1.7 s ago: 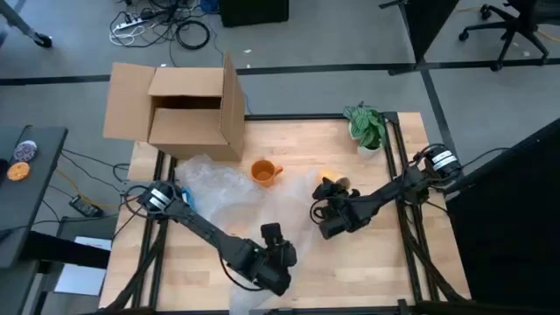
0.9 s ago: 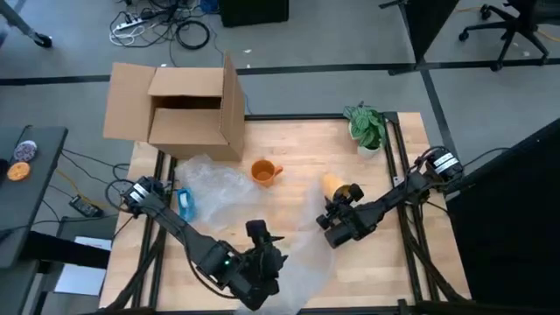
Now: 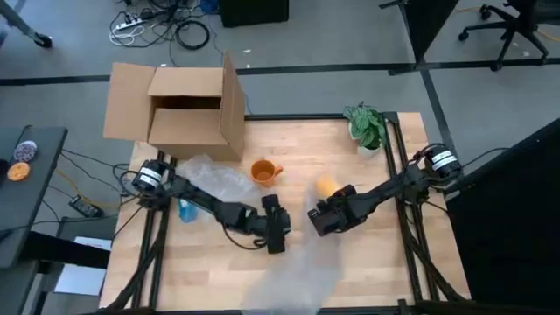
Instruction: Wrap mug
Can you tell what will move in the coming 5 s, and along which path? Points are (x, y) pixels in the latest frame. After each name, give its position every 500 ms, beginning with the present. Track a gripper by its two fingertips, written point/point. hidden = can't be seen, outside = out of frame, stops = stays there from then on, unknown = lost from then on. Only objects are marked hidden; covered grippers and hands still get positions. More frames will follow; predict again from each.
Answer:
yellow mug: (330, 189) (331, 191) (332, 192) (333, 192) (333, 194) (333, 195) (332, 196) (329, 192) (330, 167) (335, 148) (333, 145)
clear bubble wrap sheet: (303, 255) (309, 256) (310, 256) (311, 256) (312, 255) (312, 256) (315, 256) (324, 254) (321, 238) (312, 218) (308, 213)
left gripper: (285, 215)/(287, 229) (281, 206)/(282, 220) (280, 204)/(281, 218) (280, 204)/(281, 218) (284, 204)/(284, 218) (290, 202)/(291, 216) (293, 202)/(295, 217) (300, 203)/(304, 219) (305, 198)/(308, 214) (288, 186)/(289, 202) (285, 201)/(286, 218)
right gripper: (333, 194)/(331, 198) (333, 197)/(331, 201) (336, 198)/(330, 203) (341, 199)/(331, 208) (345, 193)/(341, 205) (354, 189)/(351, 200) (344, 188)/(342, 198) (336, 185)/(334, 195) (333, 174)/(328, 180) (336, 156)/(331, 160) (334, 153)/(330, 157)

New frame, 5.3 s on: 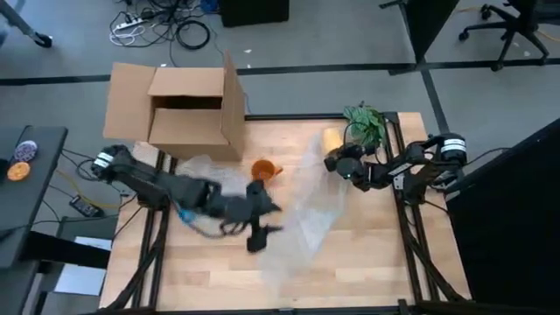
yellow mug: (333, 144) (332, 144) (331, 144) (330, 144) (330, 144) (329, 144) (329, 144) (328, 145) (325, 148) (324, 154) (323, 161)
clear bubble wrap sheet: (306, 210) (306, 210) (302, 215) (298, 219) (294, 223) (291, 223) (299, 225) (315, 230) (313, 232) (306, 234) (300, 238)
left gripper: (283, 210)/(284, 228) (284, 260)/(287, 277) (274, 253)/(275, 265) (263, 246)/(264, 253) (253, 245)/(253, 249) (246, 265)/(245, 272) (240, 276)/(239, 286) (271, 240)/(272, 247) (294, 215)/(295, 219) (295, 207)/(296, 210) (291, 203)/(291, 207)

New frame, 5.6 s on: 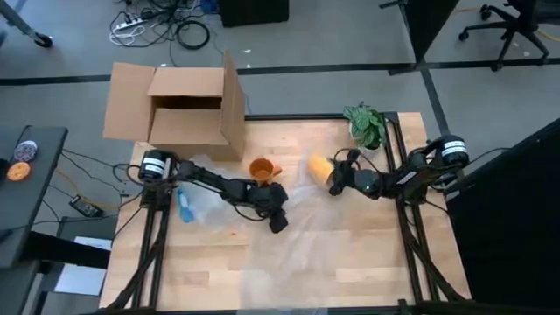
yellow mug: (321, 170) (317, 173) (317, 175) (317, 178) (316, 182) (315, 186) (314, 192) (311, 199) (307, 201) (303, 198) (299, 191)
clear bubble wrap sheet: (292, 242) (296, 243) (301, 242) stops
left gripper: (285, 199)/(286, 202) (288, 205)/(288, 209) (300, 187)/(301, 190) (311, 174)/(308, 178) (318, 178)/(310, 184) (326, 182)/(312, 190) (324, 190)/(310, 195) (320, 202)/(306, 203) (314, 208)/(302, 206) (306, 207)/(298, 203) (298, 203)/(293, 202)
right gripper: (329, 159)/(328, 165) (317, 170)/(318, 174) (311, 180)/(314, 182) (309, 187)/(312, 188) (307, 192)/(311, 193) (305, 198)/(309, 199) (308, 204)/(312, 205) (325, 195)/(325, 205) (327, 186)/(327, 202) (313, 184)/(317, 199) (308, 180)/(312, 188)

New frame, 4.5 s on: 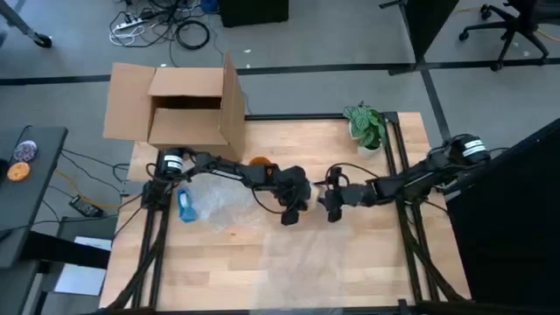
yellow mug: (303, 198) (299, 191) (304, 185) (310, 189) (309, 198) (306, 202) (309, 207) (313, 213) (313, 219) (313, 225) (313, 229)
clear bubble wrap sheet: (300, 249) (303, 246) (302, 243) (299, 244) (297, 248) (301, 248) (305, 252) (310, 256) (303, 258) (293, 260) (290, 262)
left gripper: (306, 207)/(298, 203) (298, 203)/(293, 202) (291, 206)/(289, 214) (284, 221)/(285, 232) (279, 223)/(280, 234) (280, 221)/(280, 232) (291, 213)/(291, 220) (303, 204)/(302, 208) (305, 206)/(303, 209) (304, 211)/(303, 214) (302, 214)/(301, 217)
right gripper: (313, 184)/(317, 199) (308, 180)/(312, 188) (315, 176)/(317, 179) (319, 180)/(321, 183) (315, 189)/(317, 191) (309, 197)/(311, 199) (310, 210)/(311, 212) (310, 223)/(312, 226) (316, 228)/(318, 237) (322, 230)/(324, 249) (326, 239)/(329, 260)

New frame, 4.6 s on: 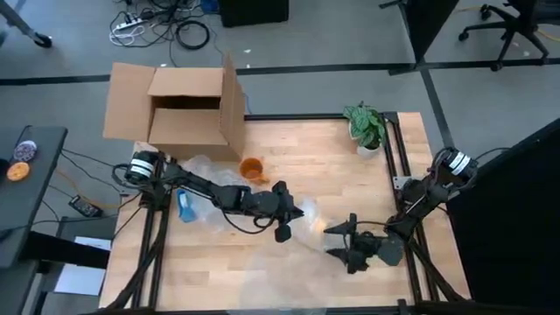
clear bubble wrap sheet: (291, 261) (289, 262) (289, 263) (291, 263) (293, 262) (296, 261) (300, 260) (306, 260) (312, 261) (318, 261) (322, 262)
left gripper: (304, 212)/(303, 215) (302, 214)/(301, 218) (301, 216)/(300, 220) (301, 217)/(300, 220) (300, 217)/(299, 220) (297, 219)/(296, 223) (291, 222)/(291, 227) stops
right gripper: (323, 231)/(326, 251) (327, 241)/(330, 262) (329, 242)/(331, 265) (326, 231)/(327, 255) (323, 220)/(322, 245) (318, 212)/(318, 232) (312, 207)/(314, 219) (313, 213)/(318, 223) (313, 220)/(322, 228) (317, 226)/(327, 235) (333, 228)/(337, 250)

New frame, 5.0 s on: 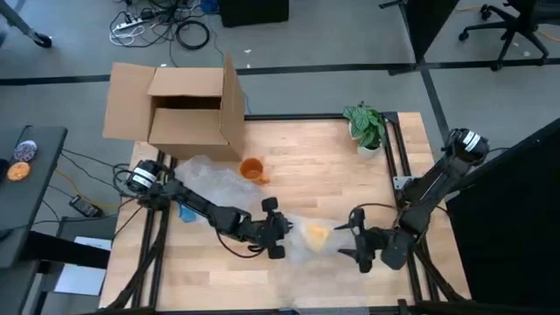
yellow mug: (315, 234) (315, 236) (309, 234) (316, 226) (319, 220) (315, 223) (311, 225) (312, 225) (314, 224) (315, 222) (316, 220)
clear bubble wrap sheet: (322, 262) (322, 263) (321, 265) (328, 261) (334, 258) (336, 259) (338, 259) stops
left gripper: (292, 224)/(292, 227) (293, 228)/(293, 232) (291, 233)/(291, 236) (308, 225)/(308, 229) (316, 216)/(317, 219) (309, 217)/(310, 223) (295, 215)/(297, 225) (294, 213)/(297, 225) (297, 213)/(300, 224) stops
right gripper: (333, 228)/(337, 250) (329, 232)/(330, 244) (318, 233)/(318, 236) (317, 225)/(318, 229) (315, 219)/(316, 223) (309, 221)/(311, 226) (306, 223)/(308, 227) (307, 223)/(309, 227) (313, 218)/(315, 224) (325, 204)/(328, 215) (344, 186)/(346, 201)

